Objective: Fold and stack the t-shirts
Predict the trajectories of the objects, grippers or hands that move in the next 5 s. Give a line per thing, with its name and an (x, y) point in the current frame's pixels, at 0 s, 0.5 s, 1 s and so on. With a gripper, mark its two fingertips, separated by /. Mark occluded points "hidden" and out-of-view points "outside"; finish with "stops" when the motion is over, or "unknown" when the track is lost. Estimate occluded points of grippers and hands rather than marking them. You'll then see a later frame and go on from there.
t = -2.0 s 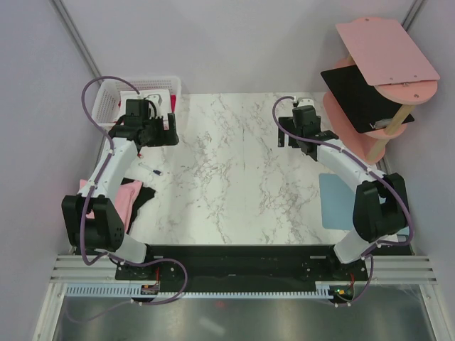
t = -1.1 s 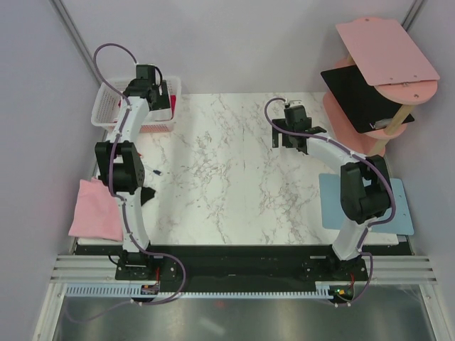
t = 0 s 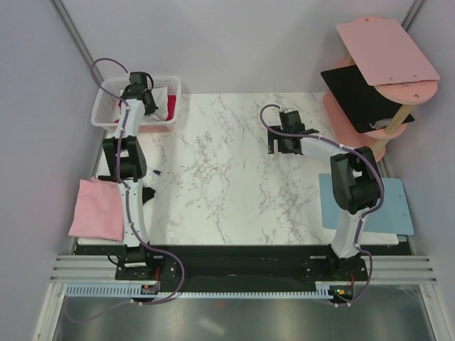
white t-shirt: (146, 104) (150, 92) (188, 104) (249, 170) (232, 175) (249, 188) (247, 188) (247, 188) (247, 188) (247, 187) (247, 182)
robot's left gripper: (151, 112)/(151, 112) (146, 81)/(146, 81) (191, 50)/(191, 50) (233, 163)/(233, 163) (214, 139)/(214, 139) (254, 201)/(270, 210) (209, 159)/(234, 163) (176, 170)/(199, 166) (176, 173)/(196, 167) (175, 176)/(196, 170) (180, 178)/(200, 173)
robot's right gripper: (272, 150)/(293, 148) (272, 150)/(292, 149) (274, 142)/(295, 142) (285, 129)/(309, 130) (285, 141)/(309, 141) (287, 148)/(311, 148) (274, 149)/(296, 147) (239, 172)/(251, 166) (225, 199)/(236, 191) (236, 190)/(236, 190) (264, 160)/(264, 160)

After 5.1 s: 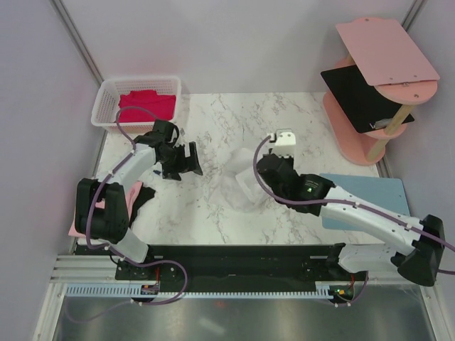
white t-shirt: (247, 181) (256, 188) (256, 188) (257, 188) (256, 188) (236, 185) (229, 188) (229, 188) (228, 188) (227, 189) (224, 193)
robot's left gripper: (182, 178)/(202, 173) (216, 188)/(235, 191) (219, 186)/(240, 189) (217, 185)/(238, 188) (225, 187)/(225, 187) (188, 180)/(188, 180) (173, 186)/(188, 182) (173, 172)/(193, 167) (184, 174)/(184, 174) (180, 172)/(180, 172) (160, 208)/(183, 201)
robot's right gripper: (273, 162)/(273, 162) (296, 185)/(316, 190) (266, 192)/(290, 191) (276, 192)/(276, 192) (311, 181)/(311, 181) (324, 191)/(324, 191) (302, 183)/(326, 195) (287, 182)/(312, 189) (286, 180)/(310, 187) (284, 179)/(308, 186) (281, 182)/(305, 187)

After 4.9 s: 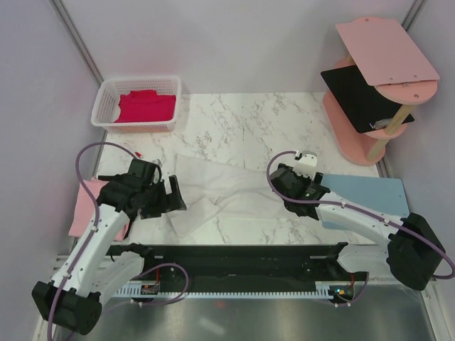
white t-shirt: (224, 193) (224, 193) (224, 193) (222, 189) (219, 186) stops
robot's left gripper: (162, 213)/(185, 207) (169, 196)/(188, 191) (174, 193)/(188, 189) (185, 165)/(185, 165) (174, 139)/(174, 139) stops
robot's right gripper: (282, 181)/(306, 187) (280, 183)/(304, 187) (283, 181)/(307, 187) (295, 173)/(319, 181) (294, 176)/(316, 183) (295, 178)/(310, 184) (301, 184)/(308, 188) (297, 181)/(297, 181) (294, 167)/(294, 167) (291, 172)/(300, 175) (287, 175)/(295, 178)

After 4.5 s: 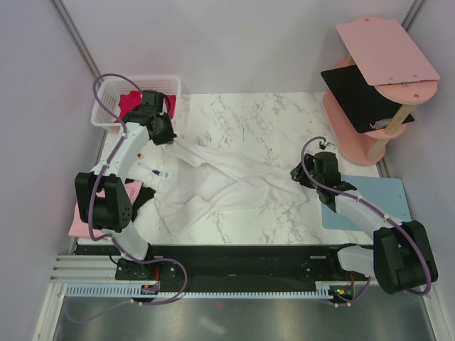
white t-shirt: (220, 184) (220, 185) (220, 186) (221, 186) (221, 186) (221, 186) (222, 186) (228, 180) (233, 178) stops
robot's left gripper: (172, 141)/(172, 141) (172, 142)/(172, 142) (172, 143)/(172, 143) (173, 146)/(173, 146) (173, 142)/(173, 142) (173, 142)/(173, 142) (172, 139)/(172, 139) (163, 127)/(163, 127) (163, 133)/(163, 133) (173, 147)/(173, 147) (173, 151)/(173, 151)
robot's right gripper: (291, 172)/(300, 175) (287, 176)/(292, 178) (295, 166)/(295, 166) (292, 192)/(302, 195) (309, 192)/(311, 193) (303, 189)/(310, 192) (301, 179)/(301, 179) (306, 160)/(306, 160) (305, 171)/(305, 171) (292, 156)/(311, 163) (283, 190)/(294, 196)

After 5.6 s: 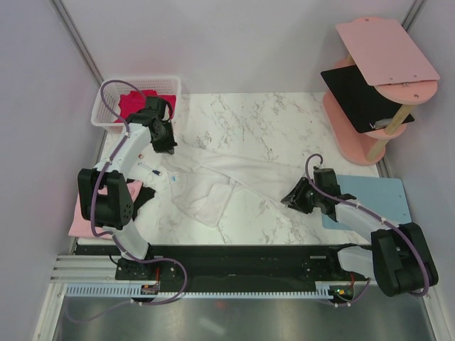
white t-shirt: (235, 181) (235, 181) (235, 181) (235, 181) (234, 181) (234, 181) (233, 179) (226, 162) (231, 175) (230, 194) (235, 196)
robot's left gripper: (173, 152)/(173, 152) (173, 151)/(173, 151) (173, 151)/(173, 151) (173, 151)/(173, 151) (173, 151)/(173, 151) (173, 151)/(173, 151) (170, 141)/(170, 141) (130, 123)/(130, 123) (91, 140)/(91, 140) (167, 104)/(167, 104) (184, 126)/(184, 126)
robot's right gripper: (282, 201)/(288, 205) (279, 198)/(285, 202) (282, 198)/(288, 202) (283, 198)/(289, 202) (279, 197)/(282, 199) (281, 188)/(281, 188) (287, 162)/(287, 162) (325, 127)/(325, 127) (379, 128)/(379, 128) (316, 134)/(316, 134) (296, 141)/(296, 141)

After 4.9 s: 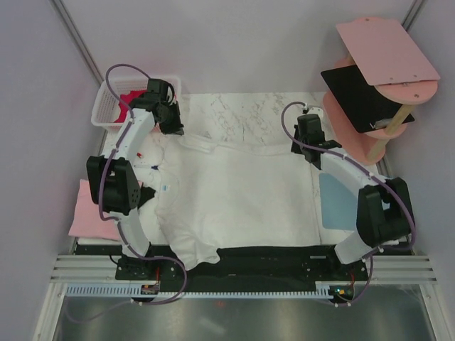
white t-shirt: (235, 197) (234, 195) (233, 194) (233, 197) (233, 201) (233, 203) (233, 203) (233, 203) (235, 199) (238, 181) (239, 172)
robot's left gripper: (183, 132)/(183, 132) (183, 120)/(183, 120) (176, 141)/(176, 141) (173, 153)/(173, 153) (171, 169)/(171, 169) (161, 189)/(179, 185) (174, 176)/(174, 176) (178, 175)/(178, 175) (183, 172)/(183, 172) (194, 150)/(194, 150) (193, 144)/(193, 144)
robot's right gripper: (297, 145)/(297, 145) (298, 132)/(298, 132) (303, 143)/(303, 143) (305, 153)/(305, 153) (306, 165)/(306, 165) (295, 175)/(313, 177) (294, 166)/(313, 168) (296, 168)/(296, 168) (296, 166)/(296, 166) (299, 152)/(299, 152) (304, 142)/(304, 142)

